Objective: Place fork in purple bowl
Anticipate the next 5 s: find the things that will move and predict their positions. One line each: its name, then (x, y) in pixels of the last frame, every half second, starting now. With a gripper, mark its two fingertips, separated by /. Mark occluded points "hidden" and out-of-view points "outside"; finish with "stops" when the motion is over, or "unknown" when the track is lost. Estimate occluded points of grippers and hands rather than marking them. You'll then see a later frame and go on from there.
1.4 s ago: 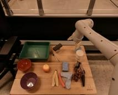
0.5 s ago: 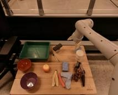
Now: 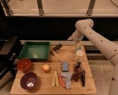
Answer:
robot's right gripper: (76, 50)/(69, 41) (76, 50)/(69, 41) (76, 50)/(69, 41) (73, 48)/(64, 42) (66, 49)/(55, 46) (64, 50)/(53, 48) (62, 53)/(52, 51) (64, 56)/(54, 54) (64, 57)/(54, 55) (62, 57)/(52, 55) (60, 58)/(51, 57)

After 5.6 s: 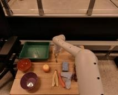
metal fork: (56, 57) (55, 57) (55, 55) (55, 53) (53, 51) (53, 51) (48, 57) (40, 63) (37, 66) (34, 69) (27, 76)
robot's right gripper: (57, 58)/(55, 57) (56, 58)/(55, 58) (56, 58)/(55, 58) (56, 54)/(55, 53) (54, 51)/(53, 51) (54, 51)/(53, 51) (49, 56)/(49, 56) (41, 64)/(41, 63) (38, 67)/(37, 67) (36, 68)/(35, 68) (27, 77)/(26, 77)

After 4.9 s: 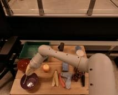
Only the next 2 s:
metal fork: (27, 75) (25, 81) (26, 82) (27, 82) (27, 83)
robot's right gripper: (29, 75)/(28, 74) (26, 81)/(25, 80) (30, 83)/(22, 81) (32, 83)/(22, 80) (36, 80)/(26, 77)

